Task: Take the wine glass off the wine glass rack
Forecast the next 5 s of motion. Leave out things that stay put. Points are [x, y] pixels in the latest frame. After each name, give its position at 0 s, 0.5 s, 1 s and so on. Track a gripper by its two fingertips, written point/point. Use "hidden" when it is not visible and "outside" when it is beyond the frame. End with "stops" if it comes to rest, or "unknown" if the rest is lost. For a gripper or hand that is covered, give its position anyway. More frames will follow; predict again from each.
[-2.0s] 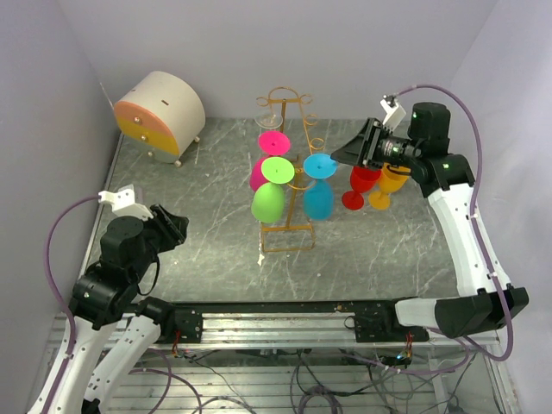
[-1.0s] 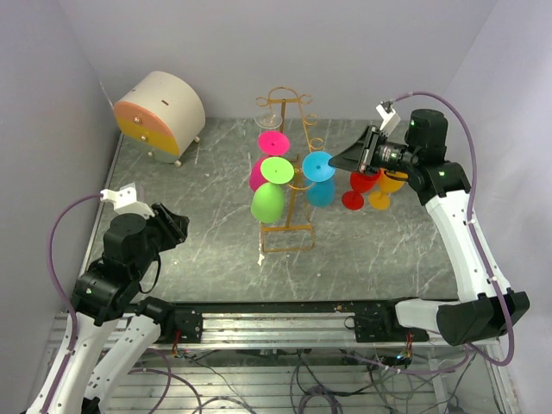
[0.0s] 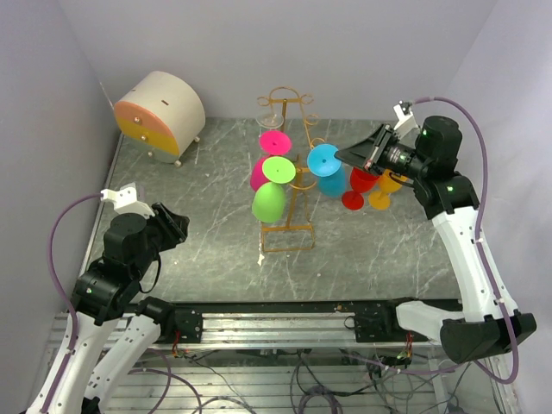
blue plastic wine glass: [328, 172] [333, 173] [342, 167] [380, 129] [355, 98] [291, 115] [263, 172] [256, 178] [247, 190] [247, 186] [246, 182]
robot's left gripper: [174, 222]/[186, 218] [174, 222]/[186, 218] [173, 222]/[186, 217] [178, 223]/[190, 218] [183, 218]/[193, 213] [187, 220]/[194, 213] [196, 222]/[196, 212] [212, 232]/[208, 220] stops
robot's right gripper: [336, 154]/[337, 154] [341, 156]/[341, 157] [348, 151]/[349, 152] [382, 130]/[384, 130] [360, 105]/[361, 104] [276, 134]/[277, 132] [245, 219]/[245, 217] [237, 223]/[238, 221] [230, 238]/[231, 237] [231, 234]/[232, 232] [228, 234]/[229, 232]

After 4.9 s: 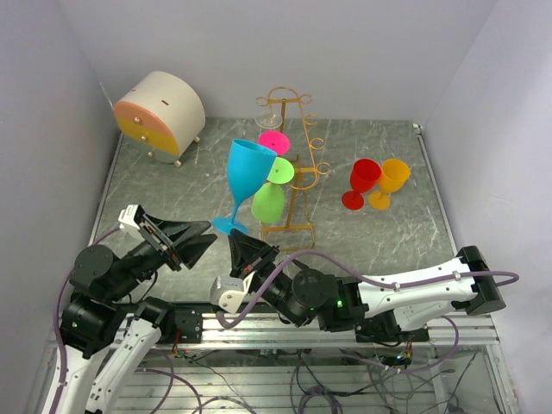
blue plastic wine glass: [247, 182] [243, 184] [242, 189] [241, 195] [240, 201] [240, 208] [242, 206] [252, 175] [287, 156] [351, 153] [415, 150]
robot's left gripper: [214, 234]/[209, 222] [218, 232]/[215, 222] [220, 223]/[220, 223] [220, 226]/[220, 226] [213, 224]/[213, 224] [205, 228]/[205, 228] [206, 225]/[206, 225] [206, 220]/[207, 220] [188, 213]/[196, 210] [175, 209]/[185, 206] [175, 219]/[185, 216]
robot's right gripper: [229, 233]/[230, 231] [226, 235]/[227, 234] [227, 236]/[228, 234] [279, 217]/[289, 208] [307, 172]/[319, 166] [287, 158]/[297, 152] [268, 196]/[276, 186] [268, 188]/[269, 188] [328, 105]/[330, 105] [446, 96]/[448, 97] [439, 151]/[440, 151]

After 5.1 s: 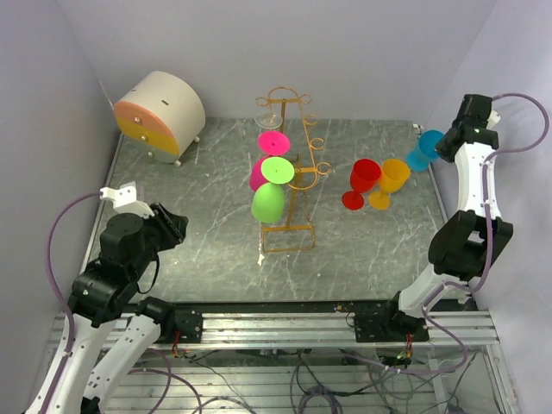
blue plastic wine glass: [425, 150] [421, 165] [419, 178] [425, 178] stops
robot's left gripper: [175, 220]/[185, 217] [175, 221]/[185, 218] [175, 221]/[185, 218] [175, 221]/[185, 218] [175, 221]/[186, 218] [186, 209]/[196, 205] [233, 168]/[241, 162] [251, 162]/[257, 156] [258, 168]/[262, 164] [260, 170]/[264, 165] [265, 170]/[266, 168]
robot's right gripper: [442, 155]/[443, 156] [436, 184]/[437, 185] [433, 184]/[435, 186] [436, 173]/[440, 178] [416, 138]/[422, 145] [344, 152]/[352, 154] [345, 173]/[353, 173] stops

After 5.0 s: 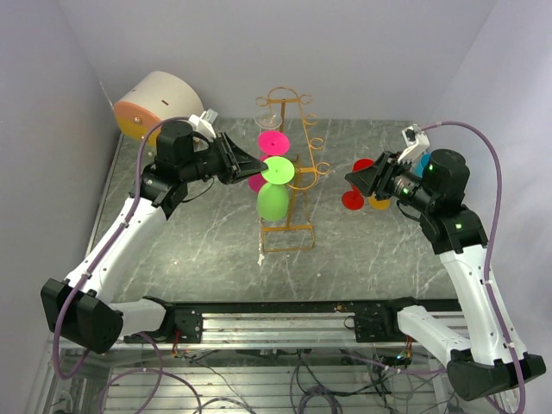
green plastic wine glass: [275, 189] [272, 188] [265, 188] [259, 186] [254, 182] [238, 189] [251, 189] [253, 194] [251, 196] [253, 197] [259, 188]
robot's left gripper: [265, 169]/[266, 168] [266, 168]/[266, 168] [261, 162]/[261, 162] [255, 165]/[255, 165] [250, 162]/[250, 162] [222, 176]/[222, 176] [222, 184]/[222, 184] [206, 199]/[206, 199] [202, 202]/[202, 202] [201, 204]/[201, 204] [207, 197]/[203, 201]
robot's right gripper: [347, 175]/[355, 175] [347, 176]/[355, 176] [348, 174]/[356, 174] [349, 175]/[357, 174] [350, 175]/[357, 175] [343, 178]/[349, 177] [327, 192]/[325, 182] [310, 199]/[301, 185] [302, 205]/[287, 189] [291, 200]/[290, 198] [299, 195]/[298, 193]

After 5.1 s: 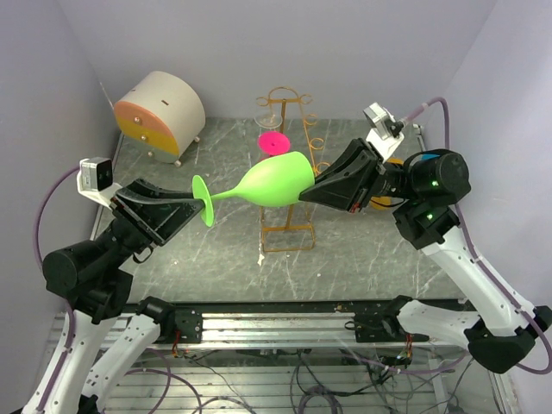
green plastic wine glass: [260, 185] [280, 157] [334, 129] [403, 138] [396, 182] [382, 204] [378, 213] [371, 217] [368, 219] stops
robot's left gripper: [209, 195]/[205, 200] [215, 194]/[215, 199] [211, 197]/[217, 198] [188, 198]/[201, 196] [188, 203]/[201, 201] [189, 214]/[202, 212] [191, 215]/[203, 214] [190, 214]/[203, 213] [190, 214]/[203, 213] [191, 215]/[203, 213] [203, 195]/[215, 192]
robot's right gripper: [299, 192]/[298, 189] [305, 176]/[305, 174] [354, 141]/[355, 140] [393, 150]/[395, 151] [385, 189]/[387, 189] [374, 207]/[376, 207] [370, 213]/[372, 213] [362, 215]/[364, 215] [360, 213]/[366, 213] [368, 193]/[382, 194] [368, 193]/[382, 193]

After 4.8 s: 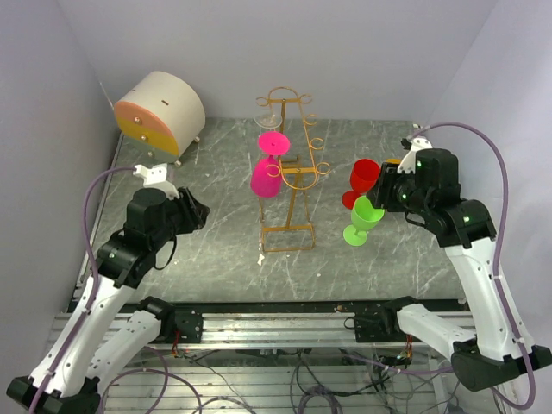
pink plastic wine glass: [269, 165] [269, 165] [269, 165] [269, 165] [269, 165] [269, 159] [262, 159] [249, 154] [244, 171] [242, 185] [241, 193]
robot's left gripper: [195, 210]/[208, 208] [225, 152]/[233, 147] [247, 139]/[250, 134] [255, 144]/[259, 139] [260, 146]/[264, 142] [264, 144]/[264, 144] [258, 143]/[258, 143] [242, 138]/[242, 138] [228, 160]/[228, 160] [213, 186]/[213, 186] [199, 199]/[199, 199]
robot's right gripper: [369, 193]/[383, 194] [366, 192]/[380, 191] [363, 192]/[376, 191] [363, 193]/[376, 192] [363, 192]/[377, 191] [364, 192]/[376, 191] [364, 192]/[377, 191] [365, 191]/[378, 191] [354, 191]/[364, 189] [328, 196]/[329, 187] [302, 202]/[297, 191]

